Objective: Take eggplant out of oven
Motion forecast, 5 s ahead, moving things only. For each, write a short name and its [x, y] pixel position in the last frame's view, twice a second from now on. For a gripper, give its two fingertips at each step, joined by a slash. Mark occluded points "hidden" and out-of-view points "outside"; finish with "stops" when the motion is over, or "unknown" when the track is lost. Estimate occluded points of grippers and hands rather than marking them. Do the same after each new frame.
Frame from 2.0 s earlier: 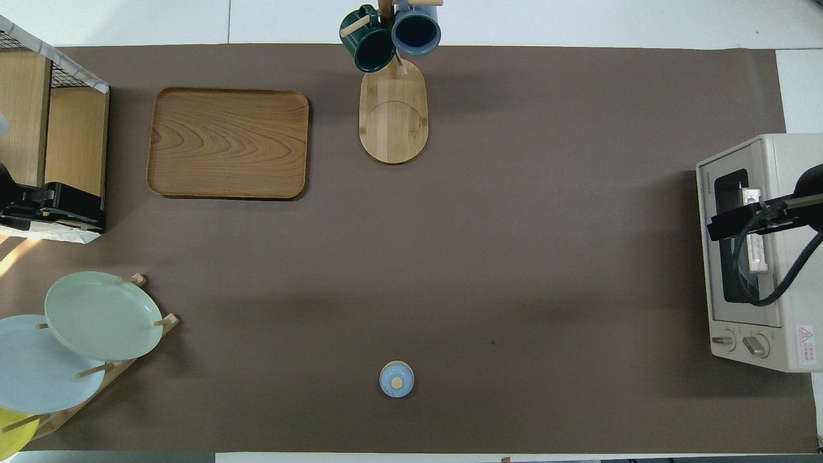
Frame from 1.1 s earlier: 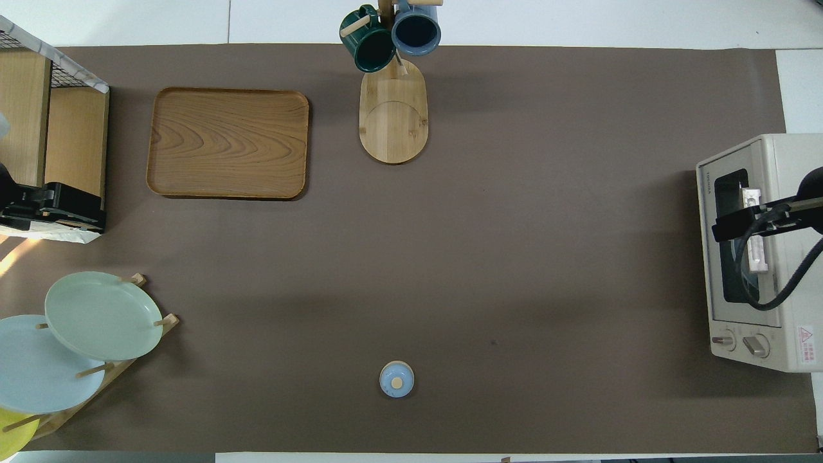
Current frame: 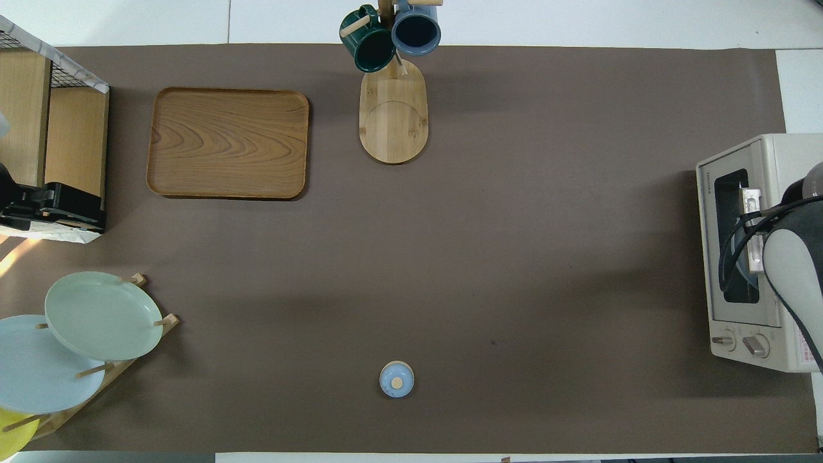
toaster oven door with window: [738, 235] [738, 235] [728, 235] [697, 238] [675, 241] [671, 242] stops
robot's left gripper: [96, 219]/[25, 221] [96, 219]/[25, 221] [96, 219]/[25, 221] [96, 219]/[25, 221] [97, 219]/[26, 222] [98, 221]/[27, 224] [97, 221]/[25, 223] [95, 209]/[23, 212] [85, 210]/[49, 211] [68, 211]/[67, 211] [86, 209]/[36, 211]
robot's right gripper: [762, 227]/[762, 228] [754, 225]/[753, 225] [734, 225]/[734, 225] [678, 226]/[677, 226] [627, 229]/[627, 230] [621, 233]/[621, 233] [621, 228]/[615, 228] [698, 233]/[671, 232] [688, 235]/[667, 235] [681, 244]/[662, 244] [675, 248]/[672, 248]

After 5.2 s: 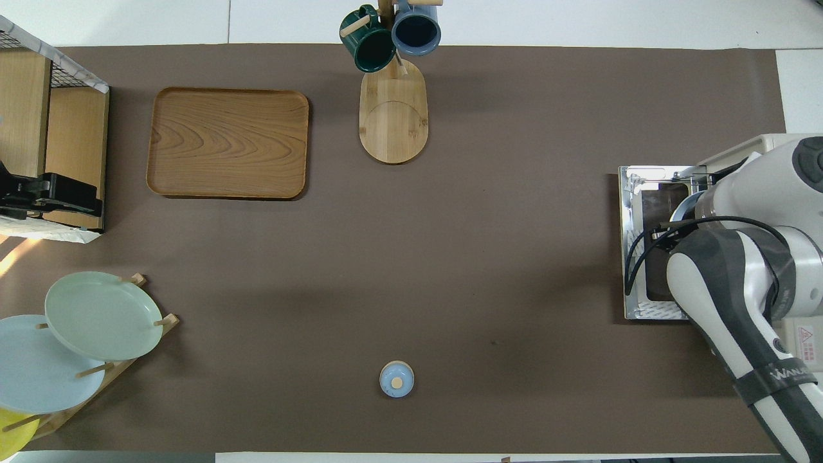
dark purple eggplant: hidden hidden [483, 244] [429, 252] [412, 250] [406, 253] [409, 253] [409, 253] [407, 253] [405, 251] [374, 226]
light blue plate: [715, 237] [580, 236] [460, 245] [406, 250] [393, 247] stops
toaster oven door with window: [666, 242] [666, 242] [666, 242] [666, 242] [666, 242] [666, 242] [666, 242] [670, 241] [697, 238] [723, 235] [738, 235]
robot's left gripper: [91, 207]/[22, 210] [92, 207]/[20, 210] [92, 206]/[20, 209] [83, 208]/[42, 210] [93, 206]/[22, 209] [119, 205]/[53, 208] [284, 226]/[227, 224] [402, 249]/[353, 247] [425, 253]/[381, 251] [417, 252]/[388, 251] [391, 231]/[375, 232]
robot's right gripper: [671, 246]/[668, 247] [522, 234]/[521, 235] [402, 244]/[401, 244] [361, 246]/[359, 245] [358, 239]/[337, 237] [508, 210]/[508, 210] [592, 239]/[592, 239] [610, 241]/[609, 241] [627, 235]/[626, 235] [751, 224]/[751, 224] [756, 227]/[756, 227]

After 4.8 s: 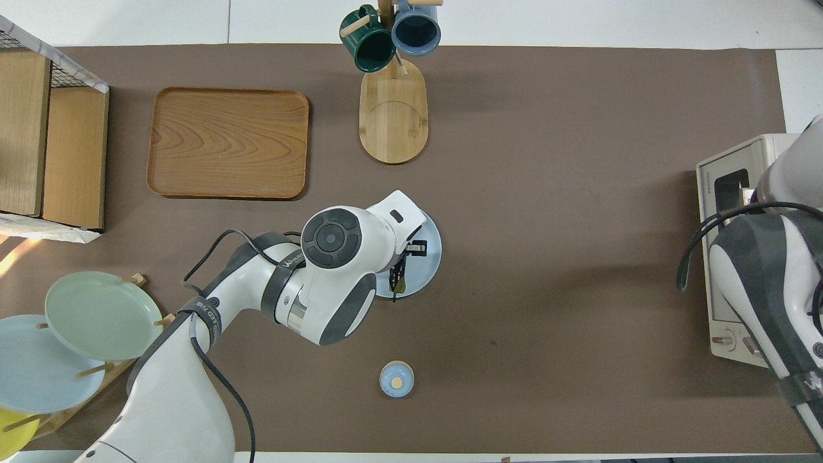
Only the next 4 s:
dark purple eggplant: [403, 247] [310, 183] [214, 156] [217, 144] [220, 139] stops
robot's left gripper: [407, 246]/[391, 246] [317, 181]/[299, 184] [216, 156]/[199, 159] [224, 140]/[208, 142] [228, 137]/[207, 140] [215, 118]/[169, 126] [134, 134]/[73, 147] [86, 205]/[12, 219] [100, 233]/[29, 246]
robot's right gripper: [757, 225]/[756, 225] [748, 213]/[737, 213] [760, 210]/[698, 217] [768, 209]/[698, 219] [774, 208]/[703, 218] [787, 208]/[716, 216] [795, 209]/[722, 216] [797, 206]/[724, 213] [797, 201]/[724, 209]

